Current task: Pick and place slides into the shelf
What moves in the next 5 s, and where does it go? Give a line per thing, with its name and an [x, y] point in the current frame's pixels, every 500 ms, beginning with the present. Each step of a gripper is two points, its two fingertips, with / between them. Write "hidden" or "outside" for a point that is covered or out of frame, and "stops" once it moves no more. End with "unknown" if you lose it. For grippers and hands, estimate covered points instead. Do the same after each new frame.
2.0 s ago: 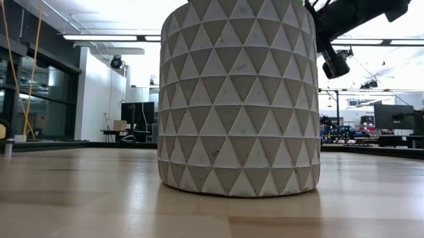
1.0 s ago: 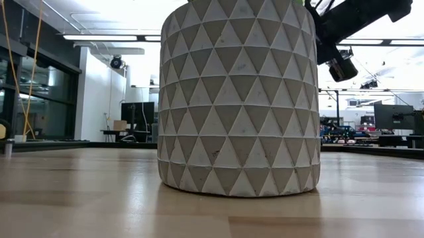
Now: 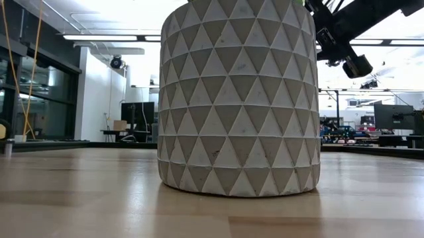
robot's left gripper: outside outside outside [205, 18]/[205, 18] [212, 28]/[212, 28] [213, 30]/[213, 30] [211, 31]/[211, 31] [209, 33]/[209, 33] [209, 33]/[209, 33] [209, 32]/[209, 32] [206, 40]/[206, 40]
robot's right gripper: [291, 56]/[297, 65] [294, 49]/[304, 62] [290, 33]/[298, 45] [284, 37]/[284, 38] [279, 44]/[279, 44] [278, 56]/[278, 56] [279, 57]/[279, 57] [276, 56]/[276, 56] [275, 51]/[275, 51] [280, 55]/[280, 55] [276, 54]/[276, 54]

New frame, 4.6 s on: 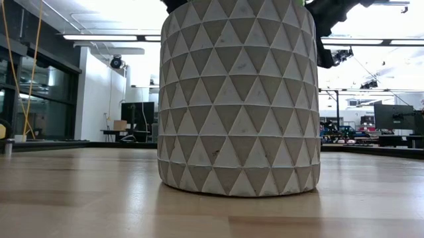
robot's left gripper: [209, 32]/[209, 32] [206, 40]/[206, 40] [205, 51]/[205, 51] [207, 58]/[207, 58] [207, 58]/[207, 58] [207, 58]/[207, 58] [207, 58]/[207, 58] [207, 57]/[207, 57] [207, 57]/[207, 57] [208, 56]/[208, 56] outside
robot's right gripper: [280, 57]/[280, 57] [276, 54]/[276, 54] [273, 51]/[273, 51] [277, 63]/[277, 63] [270, 53]/[270, 53] [282, 59]/[282, 59] [284, 44]/[284, 44] [289, 54]/[289, 54] [277, 46]/[277, 46] [268, 34]/[268, 34] [289, 1]/[289, 1]

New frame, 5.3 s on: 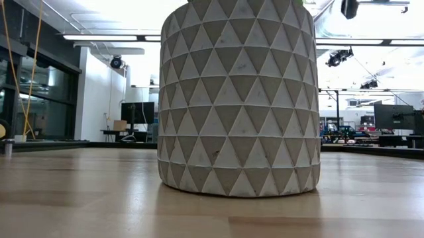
robot's left gripper: outside [116, 32]/[116, 32] [132, 34]/[132, 34] [119, 31]/[119, 31] [114, 30]/[114, 30] [110, 27]/[110, 27] [111, 39]/[111, 39] [110, 52]/[110, 52] [109, 56]/[109, 56] stops
robot's right gripper: outside [313, 47]/[313, 47] [311, 44]/[311, 44] [321, 21]/[321, 21] outside outside outside outside outside [337, 2]/[337, 2] [334, 9]/[334, 9]

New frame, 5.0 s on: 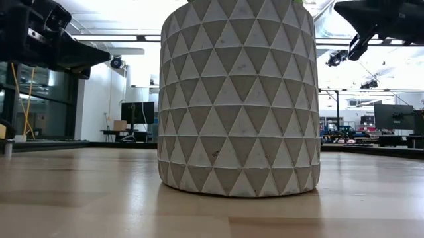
robot's right gripper: [334, 9]/[334, 9] [332, 18]/[332, 18] [326, 65]/[326, 65] [330, 73]/[330, 73] stops

